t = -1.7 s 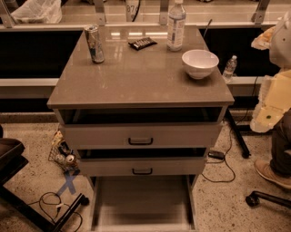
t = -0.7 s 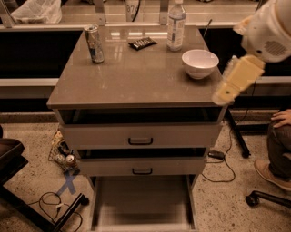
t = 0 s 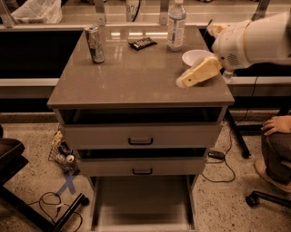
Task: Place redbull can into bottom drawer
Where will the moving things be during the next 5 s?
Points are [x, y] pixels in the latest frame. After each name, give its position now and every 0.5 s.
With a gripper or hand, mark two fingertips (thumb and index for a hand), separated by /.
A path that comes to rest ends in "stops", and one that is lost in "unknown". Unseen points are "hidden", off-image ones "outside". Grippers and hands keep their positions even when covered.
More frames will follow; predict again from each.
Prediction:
robot gripper: [179, 83]/[208, 29] [167, 72]/[204, 18] [154, 68]/[194, 17] [137, 66]/[178, 21] [115, 61]/[154, 27] [102, 60]/[143, 28] [90, 59]/[132, 27] [92, 58]/[133, 28] [83, 54]/[123, 28] [76, 51]/[113, 28] [77, 48]/[103, 30]

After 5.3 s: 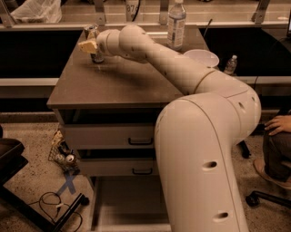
redbull can: [94, 44] [92, 44] [91, 45] [90, 43] [88, 35] [97, 23] [115, 10] [138, 10] [152, 43] [155, 75] [161, 87]
robot gripper: [80, 45]/[94, 31] [81, 44]/[93, 35] [80, 45]/[91, 36] [79, 42]/[90, 34] [77, 35]/[89, 26] [85, 24]/[98, 13] [100, 7]/[115, 0] [124, 5]/[144, 0] [136, 42]/[162, 30] [141, 76]/[165, 64] [147, 87]/[169, 75]
human hand: [269, 135]/[265, 129] [269, 135]/[265, 129] [269, 135]/[265, 129] [269, 135]/[265, 129] [269, 135]/[265, 129] outside [267, 140]/[261, 135] [267, 141]/[261, 136] [266, 141]/[261, 136] outside outside

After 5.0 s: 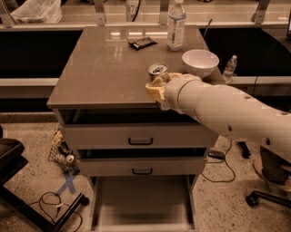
redbull can: [161, 87] [159, 91] [162, 98] [162, 91] [168, 87] [178, 105] [200, 124] [209, 127] [208, 133] [197, 155] [189, 178]
robot gripper: [147, 87]/[169, 75] [144, 89]/[165, 79] [148, 96]/[169, 86] [147, 89]/[168, 79] [153, 86]/[174, 73] [162, 105]/[183, 91] [182, 123]/[205, 108] [192, 126]/[215, 112] [191, 132]/[215, 119] [184, 156]/[205, 143] [179, 181]/[197, 166]

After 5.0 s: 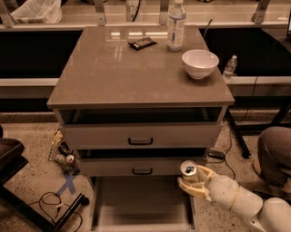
redbull can: [189, 178] [186, 189] [184, 193] [169, 192] [156, 193] [144, 196] [141, 196] [137, 196] [127, 198] [124, 198] [124, 198]
robot gripper: [179, 181]/[197, 166] [178, 192]/[194, 179] [176, 197]/[191, 184] [161, 196]/[176, 183] [149, 197]/[162, 185] [137, 201]/[150, 189] [134, 201]/[147, 189] [130, 202]/[142, 189] [121, 203]/[132, 191] [118, 204]/[129, 192] [117, 203]/[129, 191]

